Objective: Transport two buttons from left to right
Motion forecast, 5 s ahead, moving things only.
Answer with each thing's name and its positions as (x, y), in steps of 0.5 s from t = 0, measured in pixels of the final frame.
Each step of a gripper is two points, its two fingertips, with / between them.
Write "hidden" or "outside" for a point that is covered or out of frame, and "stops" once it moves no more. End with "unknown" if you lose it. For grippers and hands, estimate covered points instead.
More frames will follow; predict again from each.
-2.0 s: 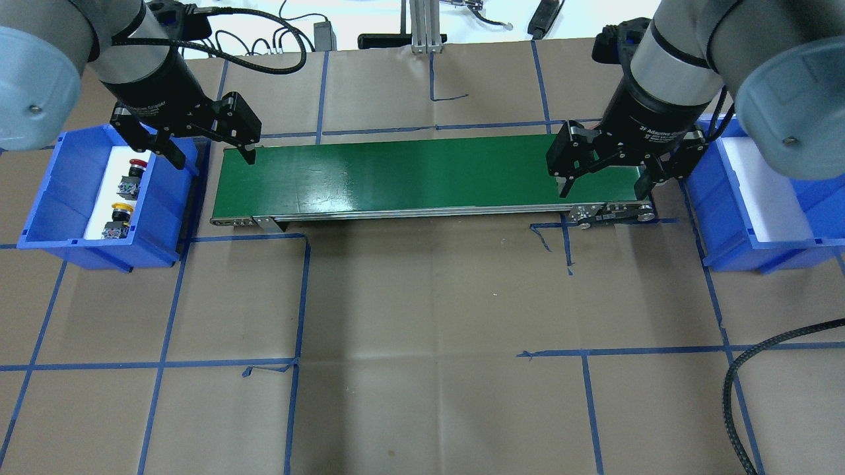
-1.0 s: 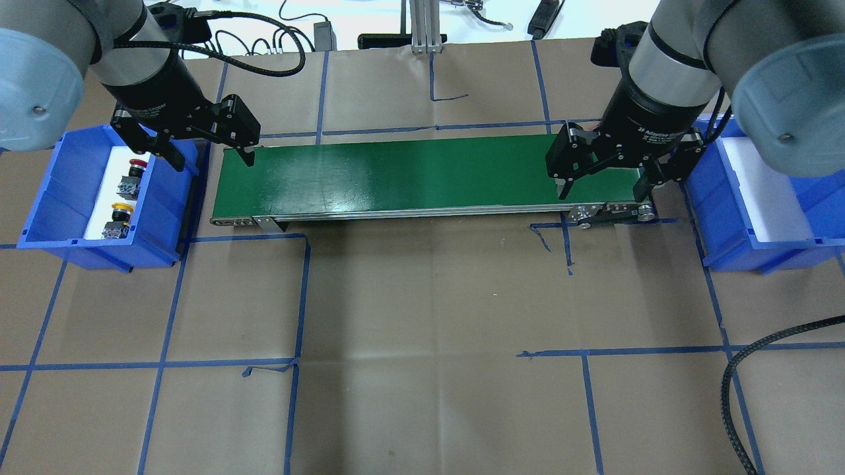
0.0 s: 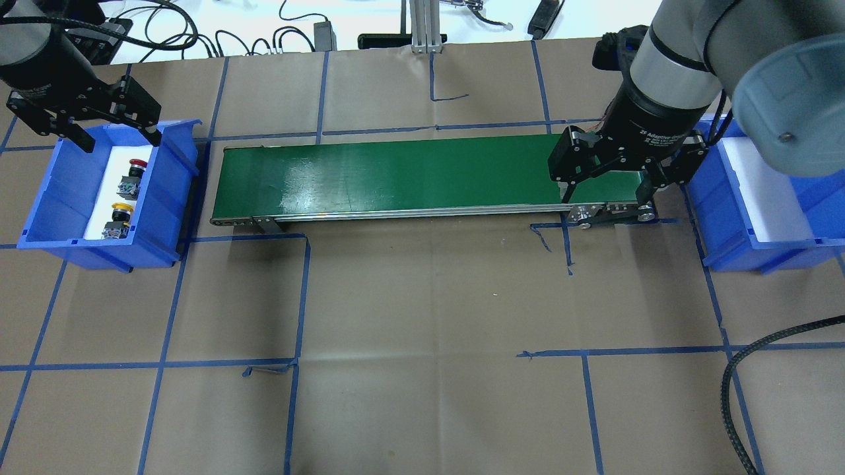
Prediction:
yellow-capped push button: (118, 220) (118, 220) (118, 220) (118, 220) (118, 220) (118, 220) (114, 220) (110, 220) (106, 219) (120, 193) (135, 166)
robot's left gripper: (94, 146)/(155, 140) (37, 123)/(95, 119) (11, 140)/(63, 138) (35, 164)/(83, 163) (69, 196)/(114, 195) (90, 219)/(134, 219) (91, 229)/(134, 227) (102, 226)/(135, 225) (104, 219)/(123, 219) (74, 197)/(94, 197) (87, 153)/(109, 154)

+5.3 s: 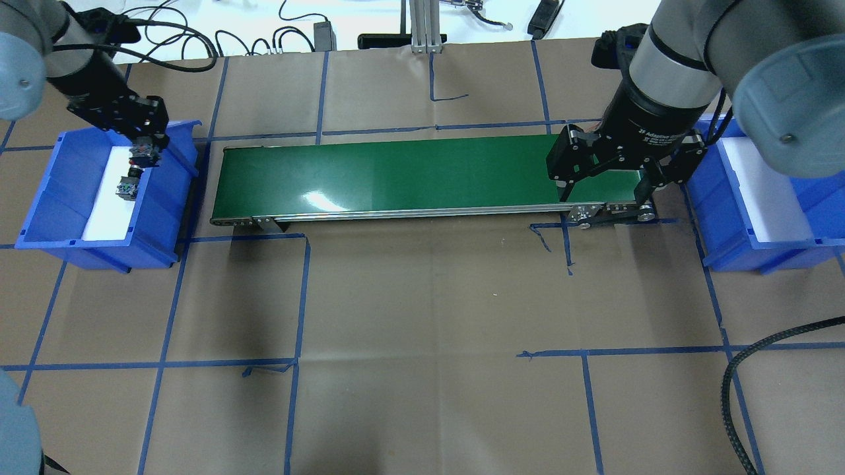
yellow-capped push button: (144, 149) (249, 160) (286, 170) (299, 171) (311, 171) (323, 172) (336, 172) (348, 171) (361, 170) (373, 169) (385, 169)
robot's left gripper: (146, 143)/(167, 144) (248, 157)/(270, 156) (281, 171)/(301, 170) (278, 165)/(310, 164) (257, 141)/(305, 138) (219, 120)/(273, 117) (158, 111)/(212, 106) (82, 124)/(132, 121) (58, 143)/(103, 142) (84, 159)/(126, 160) (110, 178)/(149, 179)

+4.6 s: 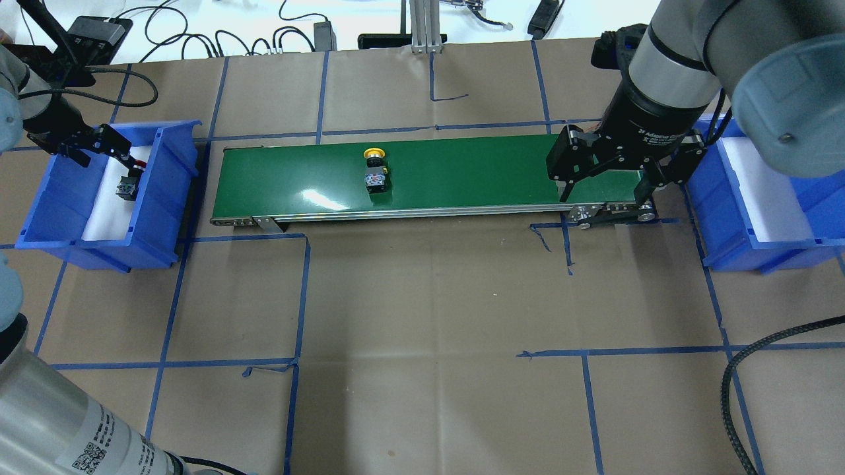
yellow-capped push button: (375, 169) (387, 169) (400, 168) (413, 168) (426, 167) (438, 167) (450, 167) (462, 166) (474, 165) (487, 164) (500, 164)
red-capped push button: (131, 179) (131, 179) (129, 177) (112, 167) (96, 150) (146, 142) (195, 135) (237, 138) (267, 157) (285, 169) (297, 172)
robot's left gripper: (89, 163)/(131, 164) (112, 179)/(151, 180) (127, 183)/(147, 183) (114, 170)/(132, 170) (67, 150)/(88, 150) (71, 139)/(93, 138) (163, 128)/(186, 125) (239, 142)/(262, 137) (267, 160)/(287, 155) (273, 174)/(294, 169) (250, 159)/(297, 146)
robot's right gripper: (564, 196)/(634, 199) (564, 196)/(634, 199) (564, 196)/(634, 199) (564, 195)/(634, 199) (564, 195)/(634, 199) (563, 195)/(633, 198) (562, 192)/(631, 195) (555, 184)/(621, 187) (550, 171)/(613, 175) (547, 162)/(607, 166) (540, 151)/(597, 154)

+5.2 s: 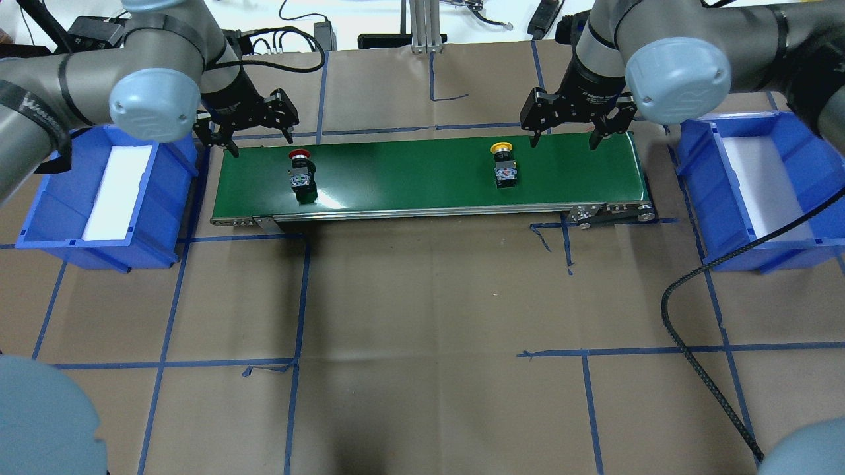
yellow-capped push button: (504, 164) (517, 164) (529, 163) (541, 162) (593, 151) (677, 130) (761, 110) (799, 152) (789, 197) (773, 213) (765, 219)
red-capped push button: (301, 172) (313, 171) (325, 170) (337, 170) (349, 170) (360, 169) (372, 169) (384, 168) (395, 168) (407, 167) (419, 166)
robot's left gripper: (240, 153)/(288, 139) (216, 146)/(273, 132) (208, 156)/(270, 142) (198, 169)/(261, 156) (176, 162)/(240, 149) (179, 162)/(242, 149) stops
robot's right gripper: (535, 142)/(589, 145) (523, 138)/(572, 141) (522, 152)/(570, 155) (521, 165)/(567, 168) (537, 168)/(559, 169) (603, 124)/(626, 125) (741, 111)/(768, 111) (798, 162)/(823, 161) (774, 207)/(796, 206) (754, 229)/(774, 229) (752, 227)/(776, 226)

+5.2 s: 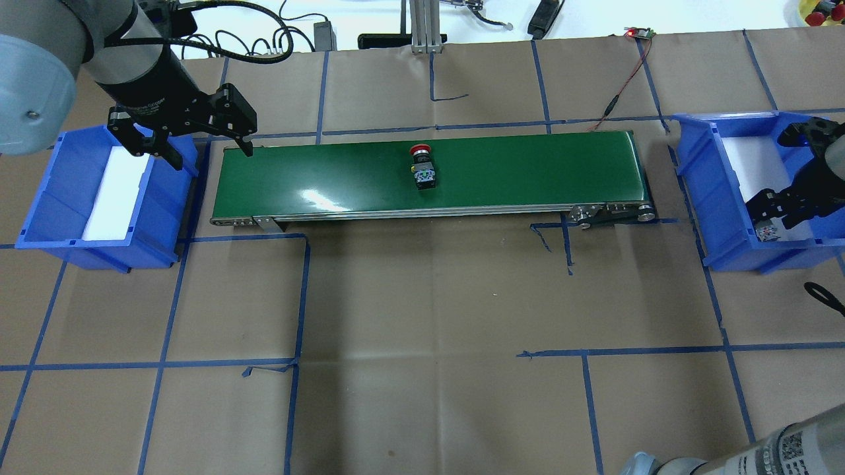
red-capped push button: (422, 166) (433, 166) (444, 165) (454, 165) (466, 165) (477, 164) (487, 164) (498, 163) (510, 162) (524, 162) (537, 160)
robot's right gripper: (747, 225)/(782, 224) (755, 195)/(804, 193) (744, 136)/(798, 140) (659, 106)/(716, 109) (564, 104)/(622, 106) (545, 124)/(600, 125) (544, 134)/(598, 135) (541, 133)/(593, 134) (533, 143)/(584, 146) (528, 149)/(576, 152) (524, 156)/(570, 159)

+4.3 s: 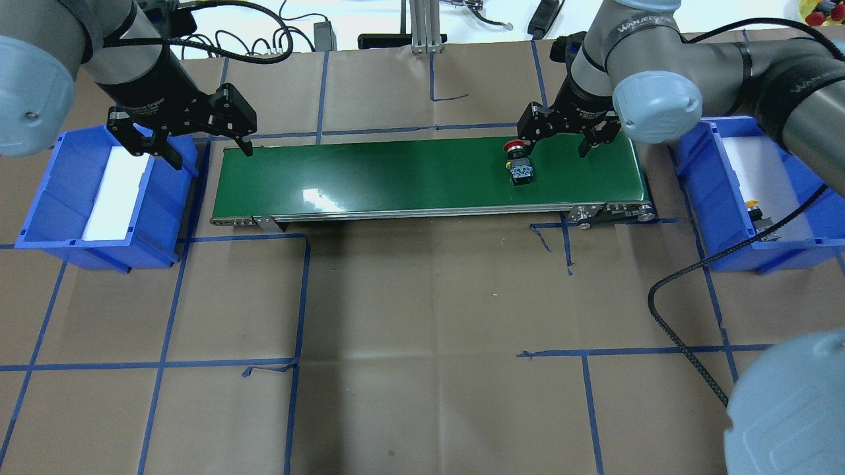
red-capped push button: (519, 162) (532, 161) (545, 160) (570, 153) (677, 108) (744, 93) (752, 120) (759, 147) (754, 158) (746, 162) (745, 162)
robot's right gripper: (530, 149)/(579, 152) (525, 151)/(572, 154) (525, 164)/(568, 166) (545, 160)/(568, 160) (631, 108)/(657, 107) (760, 93)/(788, 91) (771, 127)/(795, 124) (748, 152)/(770, 151) (737, 163)/(758, 162) (731, 164)/(757, 163) (737, 148)/(783, 145)

